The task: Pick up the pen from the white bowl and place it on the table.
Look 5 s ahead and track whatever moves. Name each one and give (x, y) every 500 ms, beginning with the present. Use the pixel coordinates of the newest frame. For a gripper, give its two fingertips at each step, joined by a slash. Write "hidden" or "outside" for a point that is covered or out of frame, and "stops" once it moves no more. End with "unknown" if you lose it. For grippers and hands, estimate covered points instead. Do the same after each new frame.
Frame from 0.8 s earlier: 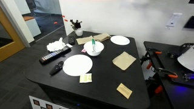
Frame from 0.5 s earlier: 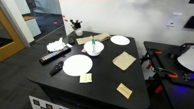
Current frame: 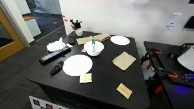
gripper: outside outside (109, 12)/(96, 13) (104, 24)/(92, 25) (103, 31)/(91, 33) (101, 37)/(89, 39) (100, 41)/(89, 42) (98, 42)/(89, 44) (96, 44)/(88, 45) (96, 46)/(90, 47) (94, 46)/(92, 47)

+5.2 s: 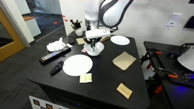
green-capped marker pen: (93, 46) (91, 42) (91, 30) (93, 27) (99, 37) (106, 48) (109, 57) (106, 62) (105, 64) stops
gripper: (94, 46)/(92, 47) (92, 42)/(89, 42) (91, 29)/(89, 30) (92, 26)/(91, 27) (97, 37)/(97, 39) (106, 48)/(106, 50) (109, 56)/(109, 58) (107, 61)/(106, 63) (104, 56)/(103, 63) (100, 39)/(97, 48) (99, 23)/(95, 32)

